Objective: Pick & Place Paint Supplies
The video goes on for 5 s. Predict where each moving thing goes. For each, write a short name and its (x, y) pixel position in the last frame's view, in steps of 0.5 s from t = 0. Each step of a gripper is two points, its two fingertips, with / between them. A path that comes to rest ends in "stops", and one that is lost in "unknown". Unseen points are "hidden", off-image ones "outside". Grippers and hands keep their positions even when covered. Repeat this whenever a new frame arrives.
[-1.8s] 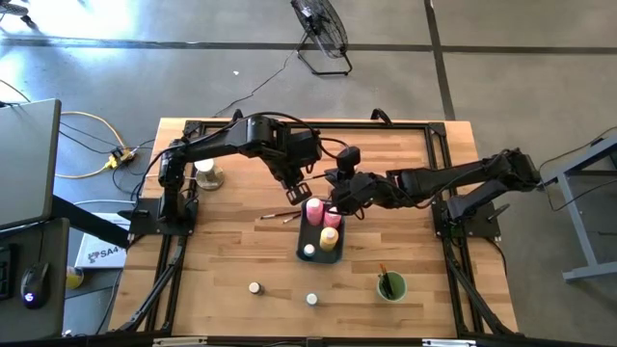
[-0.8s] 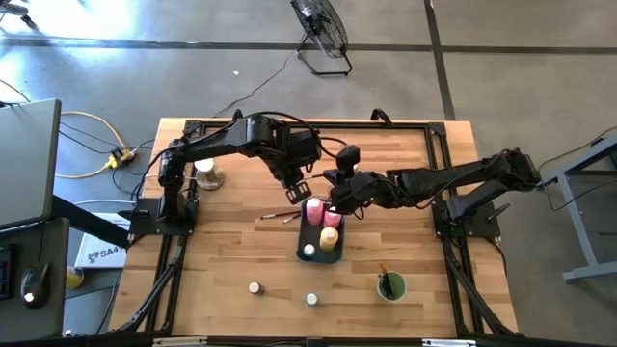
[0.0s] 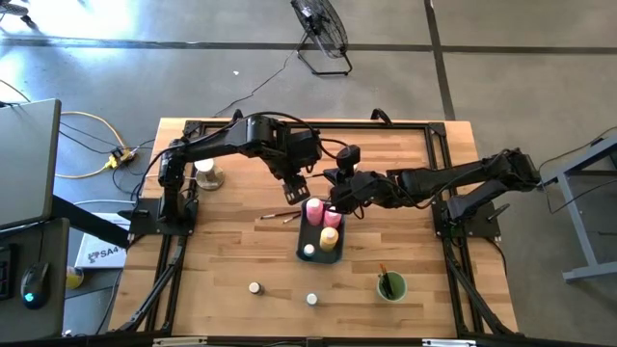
thin dark-handled paintbrush: (323, 174) (324, 172) (326, 169) (352, 160) (391, 150) (400, 146) (400, 150) (403, 157) (413, 172) (414, 190) (408, 210)
robot's left gripper: (294, 175)/(299, 187) (294, 175)/(300, 187) (295, 153)/(301, 166) (286, 137)/(294, 151) (286, 135)/(296, 150) (306, 160)/(313, 175) (317, 175)/(318, 192) (332, 184)/(328, 201) (327, 178)/(323, 195) (324, 182)/(322, 198) (324, 184)/(321, 200)
robot's right gripper: (325, 173)/(325, 172) (325, 173)/(325, 172) (332, 168)/(332, 167) (357, 151)/(357, 150) (393, 151)/(393, 150) (400, 149)/(401, 148) (400, 150)/(400, 149) (401, 161)/(402, 160) (414, 177)/(414, 176) (414, 194)/(414, 194) (407, 214)/(407, 213)

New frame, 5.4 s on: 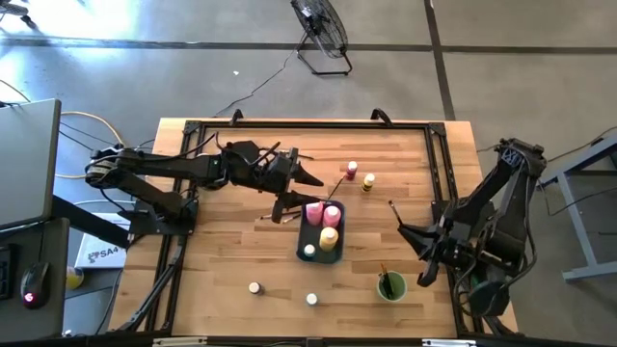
thin dark-handled paintbrush: (401, 224) (410, 237) (411, 242) (393, 232) (374, 225) (353, 217) (342, 208) stops
robot's left gripper: (324, 186)/(321, 201) (322, 189)/(320, 203) (337, 191)/(335, 203) (341, 196)/(335, 209) (342, 205)/(335, 221) (342, 201)/(335, 217) (343, 194)/(338, 209) (341, 196)/(339, 202) (341, 198)/(340, 199) (342, 200)/(341, 201) (340, 208)/(340, 209)
robot's right gripper: (401, 226)/(401, 226) (410, 240)/(410, 240) (410, 244)/(410, 243) (395, 236)/(395, 235) (375, 228)/(375, 227) (355, 220)/(356, 219) (347, 212)/(347, 211) (347, 212)/(347, 211) (347, 212)/(347, 211) (346, 215)/(348, 209) (364, 204)/(366, 190)

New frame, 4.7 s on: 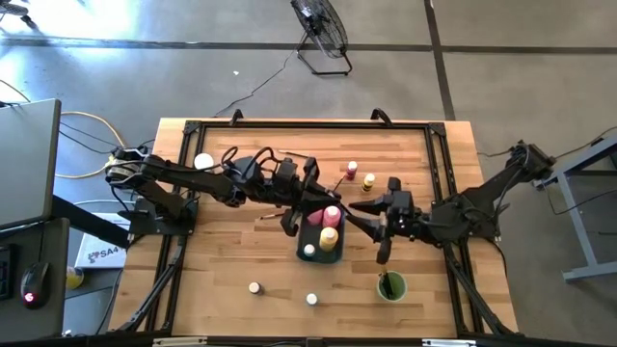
thin dark-handled paintbrush: (343, 210) (344, 214) (345, 218) (345, 217) (346, 218) (346, 220) (349, 218) (352, 214) (376, 208) (402, 231) (406, 253)
robot's left gripper: (342, 200)/(341, 201) (342, 211)/(341, 212) (344, 210)/(343, 211) (344, 207)/(344, 208) (347, 207)/(346, 208) (347, 210)/(346, 211) (346, 210)/(346, 212) (347, 208)/(344, 219) (339, 203)/(335, 216) stops
robot's right gripper: (348, 216)/(350, 206) (370, 206)/(370, 193) (362, 215)/(361, 204) (348, 220)/(346, 210) (340, 224)/(339, 213) (340, 221)/(339, 216) (339, 218)/(339, 217) (340, 216)/(339, 216) (371, 193)/(371, 192) (402, 221)/(402, 221) (400, 251)/(400, 250)

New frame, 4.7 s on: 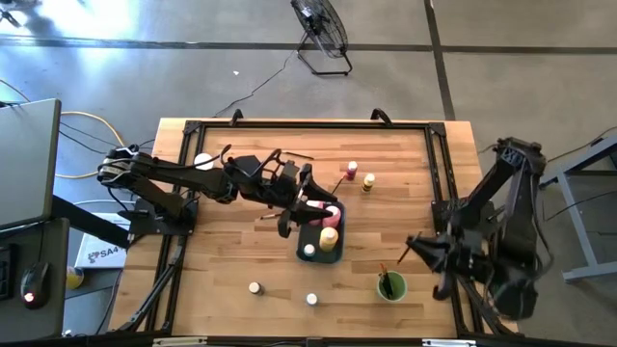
thin dark-handled paintbrush: (409, 248) (404, 257) (400, 266) (397, 268) (395, 269) (396, 272) (396, 274) (395, 275) (394, 278) stops
robot's right gripper: (408, 237)/(408, 236) (396, 260)/(396, 259) (394, 262)/(394, 261) (392, 261)/(393, 260) (391, 261)/(391, 261) (391, 264)/(391, 263) (391, 268)/(391, 266) (389, 267)/(390, 266) (385, 268)/(388, 263) (390, 269)/(393, 263) (399, 248)/(399, 242)

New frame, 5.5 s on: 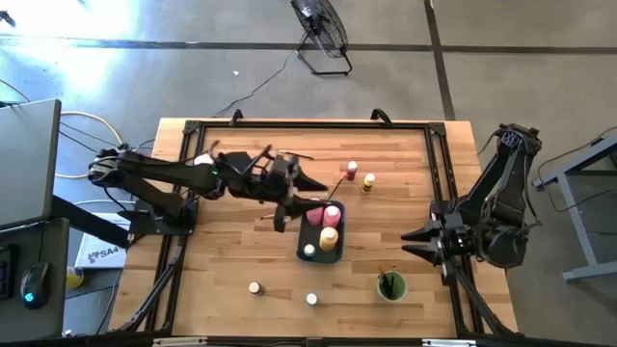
robot's left gripper: (329, 189)/(327, 204) (292, 165)/(295, 179) (257, 128)/(267, 140) (240, 125)/(250, 137) (220, 109)/(233, 118) (224, 111)/(236, 121) (234, 115)/(245, 127) (261, 116)/(269, 128) (269, 112)/(274, 124) (276, 111)/(279, 122) (279, 115)/(280, 126)
robot's right gripper: (403, 246)/(402, 239) (397, 219)/(398, 211) (370, 184)/(372, 177) (361, 164)/(362, 157) (354, 160)/(355, 154) (355, 156)/(357, 150) (355, 146)/(357, 139) (355, 148)/(357, 141) (355, 144)/(357, 137) stops

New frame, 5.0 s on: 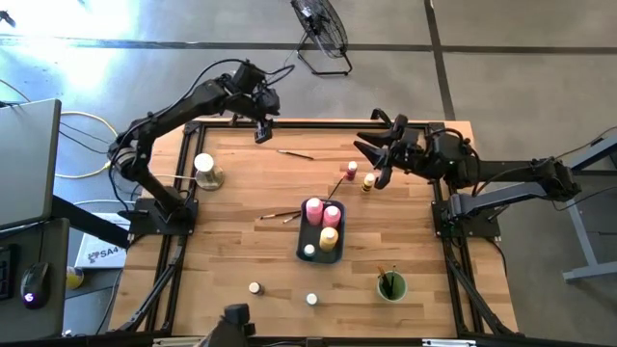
black paintbrush with silver ferrule: (295, 154) (295, 154) (295, 154) (295, 154) (295, 154) (295, 154) (294, 155) (291, 156) (289, 151) (294, 143) (308, 136)
robot's left gripper: (279, 115)/(280, 126) (280, 131)/(281, 141) (279, 140)/(279, 150) (277, 145)/(277, 154) (276, 147)/(277, 155) (278, 149)/(279, 153) (274, 155)/(274, 155) (273, 155)/(273, 155) (270, 152)/(270, 152) (263, 147)/(263, 147) (283, 138)/(283, 138)

